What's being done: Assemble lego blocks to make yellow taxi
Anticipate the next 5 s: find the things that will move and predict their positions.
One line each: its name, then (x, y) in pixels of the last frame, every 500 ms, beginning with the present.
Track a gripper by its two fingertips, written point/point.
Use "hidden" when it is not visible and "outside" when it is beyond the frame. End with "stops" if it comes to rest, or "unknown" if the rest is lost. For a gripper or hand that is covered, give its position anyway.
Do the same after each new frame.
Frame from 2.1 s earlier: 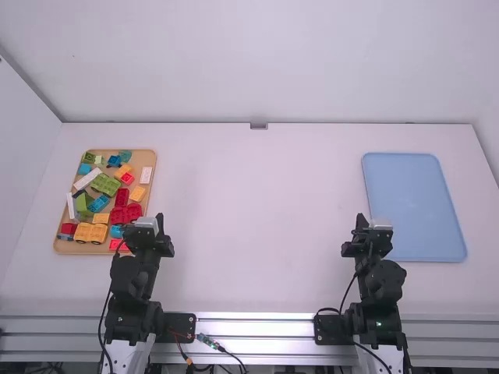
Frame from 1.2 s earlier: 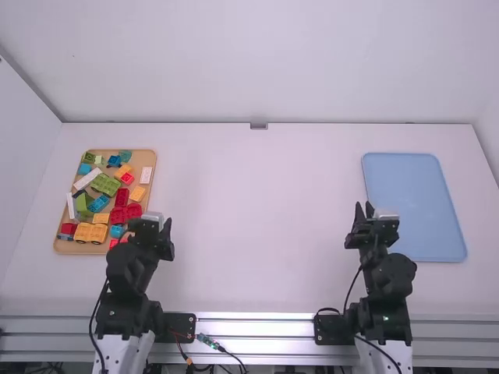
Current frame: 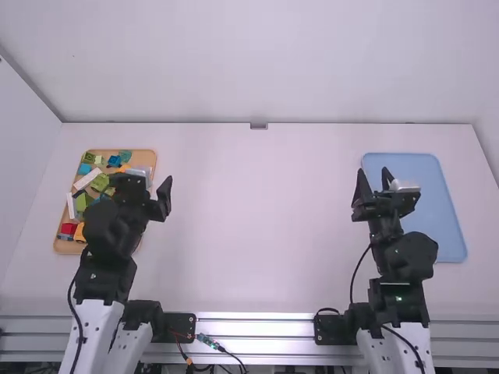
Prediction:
robot's left gripper: (146, 173)/(169, 177) (137, 177)/(168, 173) (144, 184)/(177, 179) (127, 199)/(159, 186) (98, 214)/(125, 190) (77, 237)/(96, 207) (82, 242)/(96, 211) (84, 247)/(97, 216) (88, 252)/(103, 222) (86, 254)/(99, 224) (86, 252)/(98, 222)
robot's right gripper: (360, 170)/(381, 168) (334, 157)/(364, 153) (323, 156)/(359, 154) (318, 155)/(352, 154) (313, 167)/(345, 164) (310, 169)/(341, 166) (310, 163)/(341, 162) stops

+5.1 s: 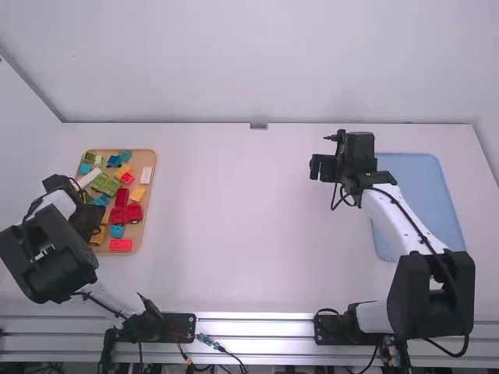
yellow lego car base: (90, 235) (90, 235) (89, 236) (88, 236) (88, 236) (87, 235) (87, 235) hidden hidden hidden (89, 217)
robot's left gripper: (85, 251)/(97, 222) (88, 256)/(100, 227) (82, 254)/(94, 225) (91, 257)/(103, 229) (87, 251)/(99, 225) (87, 249)/(98, 225) (87, 248)/(98, 224) (90, 248)/(99, 227) (91, 246)/(98, 230) (94, 243)/(103, 227) (90, 222)/(102, 207)

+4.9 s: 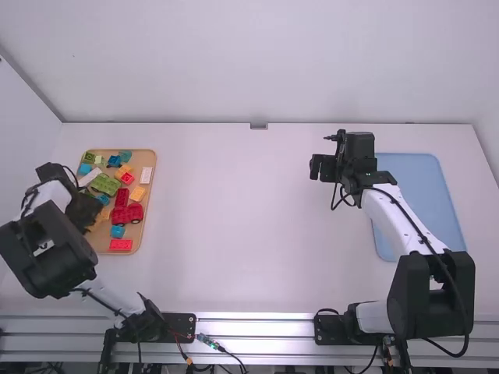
yellow lego car base: (89, 217) hidden hidden (241, 214) (244, 219) (247, 223) (248, 226) stops
robot's left gripper: (86, 228)/(97, 212) (125, 188)/(142, 178) (200, 187)/(214, 196) (233, 207)/(237, 224) (238, 213)/(240, 230) (242, 210)/(243, 226) (243, 216)/(243, 233) (239, 216)/(239, 244) (220, 188)/(225, 217) (142, 167)/(169, 178) (90, 184)/(122, 172)
robot's right gripper: (310, 162)/(341, 163) (310, 162)/(341, 163) (310, 164)/(341, 164) (311, 171)/(342, 170) (308, 175)/(339, 172) (308, 178)/(338, 174) (304, 180)/(334, 173) (304, 181)/(334, 174) (304, 181)/(334, 174) (304, 178)/(334, 171) (304, 173)/(334, 166)

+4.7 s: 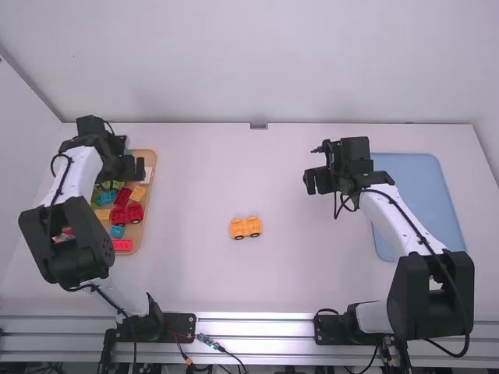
robot's left gripper: (109, 178)/(141, 174) (84, 179)/(117, 168) (90, 183)/(123, 175) (109, 186)/(140, 189) (94, 197)/(126, 191) (76, 227)/(97, 202) (98, 224)/(106, 194) (94, 226)/(100, 198) (89, 226)/(98, 197) (100, 219)/(109, 195) (100, 226)/(108, 203)
robot's right gripper: (304, 177)/(334, 170) (304, 170)/(334, 164) (304, 165)/(334, 159) (296, 167)/(325, 158) (297, 169)/(327, 158) (301, 169)/(330, 159) (298, 172)/(327, 161) stops

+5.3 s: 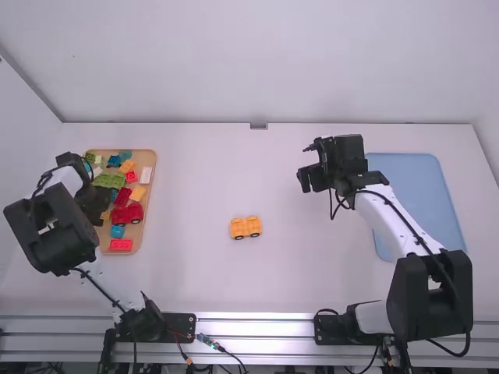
yellow lego brick: (102, 214) (102, 214) (102, 214) (102, 214) hidden hidden hidden hidden hidden hidden (211, 192)
robot's left gripper: (99, 225)/(106, 206) (100, 224)/(107, 205) (103, 224)/(109, 209) (104, 223)/(109, 210) (107, 223)/(111, 211) (108, 222)/(110, 214) (107, 221)/(110, 213) (97, 210)/(101, 203) (112, 193)/(117, 185) (180, 193)/(188, 190) (213, 195)/(218, 199)
robot's right gripper: (298, 174)/(327, 164) (298, 174)/(326, 164) (298, 174)/(326, 164) (298, 174)/(326, 164) (298, 174)/(326, 164) (298, 174)/(326, 164) (298, 174)/(326, 164) (298, 174)/(326, 164) (297, 171)/(326, 161) (282, 176)/(306, 160) (264, 186)/(270, 161)

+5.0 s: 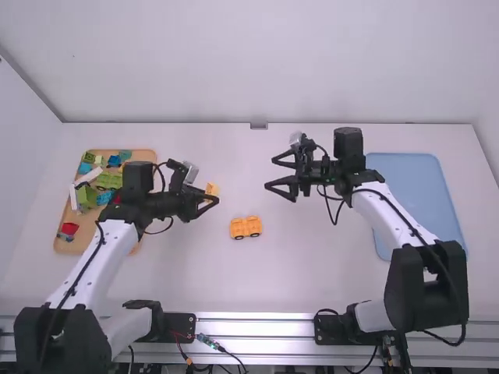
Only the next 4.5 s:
yellow lego brick: (211, 192) (219, 192) (219, 195) (219, 191) (219, 190) (218, 191) (216, 192) (231, 179) (265, 168) hidden
robot's left gripper: (213, 195)/(218, 199) (221, 195)/(224, 200) (223, 197)/(225, 204) (222, 191)/(225, 198) (222, 191)/(225, 198) (222, 191)/(224, 198) (221, 188)/(226, 203) (218, 188)/(228, 208) (200, 185)/(221, 196) (195, 179)/(217, 196)
robot's right gripper: (264, 186)/(270, 161) (239, 199)/(233, 174) (225, 195)/(223, 177) (218, 199)/(216, 179) (217, 193)/(215, 181) (218, 193)/(216, 186) (216, 194)/(214, 187) (231, 175)/(231, 169) (265, 167)/(272, 164) (290, 202)/(292, 193)

